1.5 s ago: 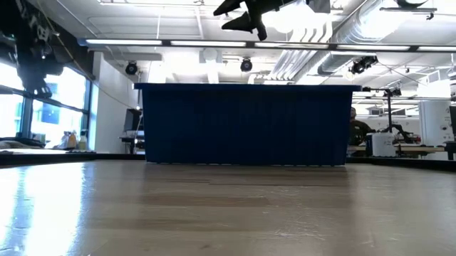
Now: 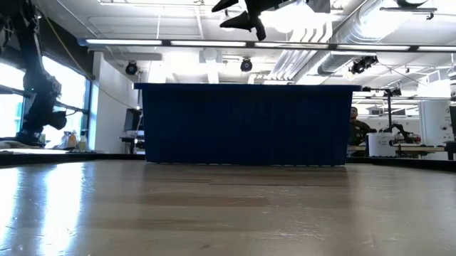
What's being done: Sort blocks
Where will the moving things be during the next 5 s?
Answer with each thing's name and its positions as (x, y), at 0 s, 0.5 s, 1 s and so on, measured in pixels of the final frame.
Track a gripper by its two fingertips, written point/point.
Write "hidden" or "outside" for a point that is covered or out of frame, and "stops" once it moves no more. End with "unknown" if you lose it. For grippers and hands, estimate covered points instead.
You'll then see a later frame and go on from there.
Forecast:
robot's left gripper: (32, 131)/(32, 131) (28, 141)/(28, 141) (34, 137)/(34, 137) (22, 147)/(22, 147) (27, 146)/(26, 148) (29, 147)/(29, 153) (38, 152)/(39, 157) (37, 152)/(39, 157) (36, 154)/(38, 159) (33, 156)/(33, 156) (41, 148)/(41, 148)

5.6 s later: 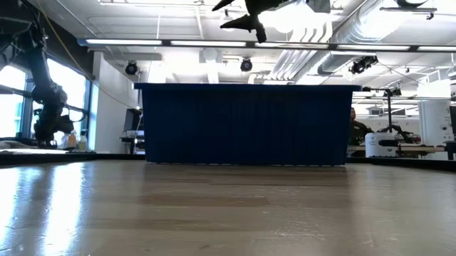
white cloth: (37, 151) (37, 151) (37, 151) (39, 151) (39, 151) (39, 151) (41, 151) (41, 151) (42, 151) (46, 151) (50, 151)
robot's left gripper: (39, 139)/(39, 139) (32, 144)/(32, 144) (29, 155)/(29, 155) (55, 154)/(55, 154) (57, 134)/(57, 134) (50, 155)/(50, 155) (78, 138)/(78, 138) (53, 142)/(53, 142) (59, 152)/(59, 152) (94, 139)/(94, 139) (73, 145)/(73, 145)
robot's right gripper: (212, 21)/(219, 35) (210, 17)/(217, 32) (205, 8)/(211, 24) (207, 12)/(214, 27) (212, 18)/(219, 32) stops

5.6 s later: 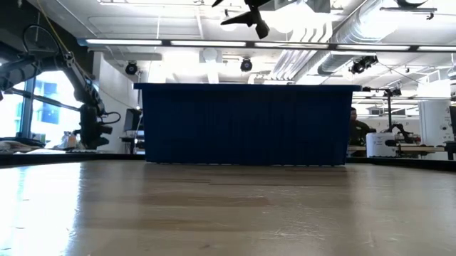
white cloth: (56, 151) (56, 151) (56, 151) (56, 151) (58, 151) (59, 151) (61, 151) (64, 150) (66, 150) (67, 150) (77, 148)
robot's left gripper: (93, 155)/(93, 155) (92, 131)/(92, 131) (75, 150)/(75, 150) (94, 150)/(94, 150) (70, 153)/(70, 153) (87, 156)/(87, 156) (70, 139)/(70, 139) (53, 154)/(53, 154) (92, 140)/(92, 140) (63, 151)/(63, 151) (99, 148)/(99, 148)

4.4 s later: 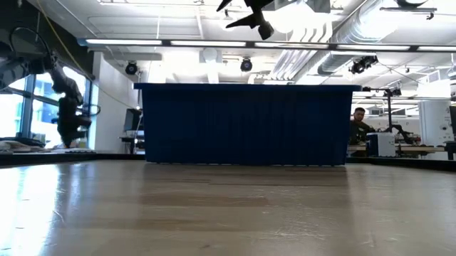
white cloth: (66, 151) (75, 148) (86, 149) (93, 149) stops
robot's left gripper: (67, 144)/(67, 144) (89, 151)/(89, 151) (107, 123)/(107, 123) (94, 68)/(94, 68) (73, 8)/(73, 8) outside outside outside outside outside outside
robot's right gripper: (217, 21)/(224, 35) (217, 21)/(224, 35) (218, 22)/(225, 36) (219, 23)/(226, 37) (219, 23)/(226, 37) (219, 34)/(228, 46) (221, 39)/(231, 49) stops

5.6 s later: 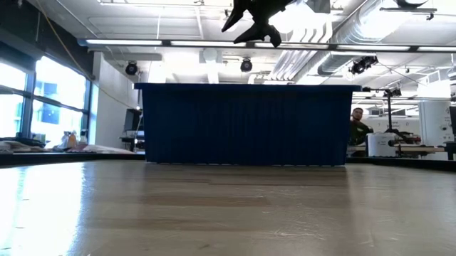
robot's left gripper: outside outside outside (158, 26)/(158, 26) (163, 48)/(163, 48) (154, 77)/(156, 76) (134, 81)/(143, 78) (116, 109)/(126, 108) (124, 106)/(132, 107) (117, 97)/(120, 99) (112, 118)/(113, 121)
robot's right gripper: (222, 41)/(231, 51) (222, 41)/(231, 51) (222, 41)/(231, 51) (222, 41)/(231, 51) (222, 41)/(231, 51) (222, 40)/(231, 50) (221, 37)/(230, 48) (228, 44)/(237, 54) (223, 45)/(232, 55) (235, 49)/(243, 60) (241, 58)/(248, 68)

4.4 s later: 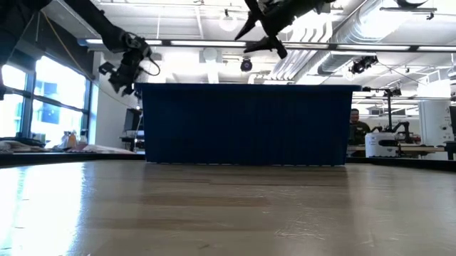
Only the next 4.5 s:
robot's left gripper: (120, 92)/(124, 95) (114, 116)/(114, 118) (112, 130)/(112, 132) (105, 131)/(105, 133) (98, 122)/(99, 122) (129, 107)/(129, 107) (141, 113)/(141, 113) (139, 103)/(139, 103) (139, 77)/(139, 77) (136, 33)/(136, 33)
robot's right gripper: (233, 49)/(241, 60) (240, 55)/(247, 66) (247, 67)/(255, 77) (258, 77)/(266, 85) (257, 75)/(264, 84) (253, 66)/(259, 75) (251, 64)/(258, 74) (250, 62)/(257, 72) (249, 60)/(255, 70) (252, 39)/(255, 47)

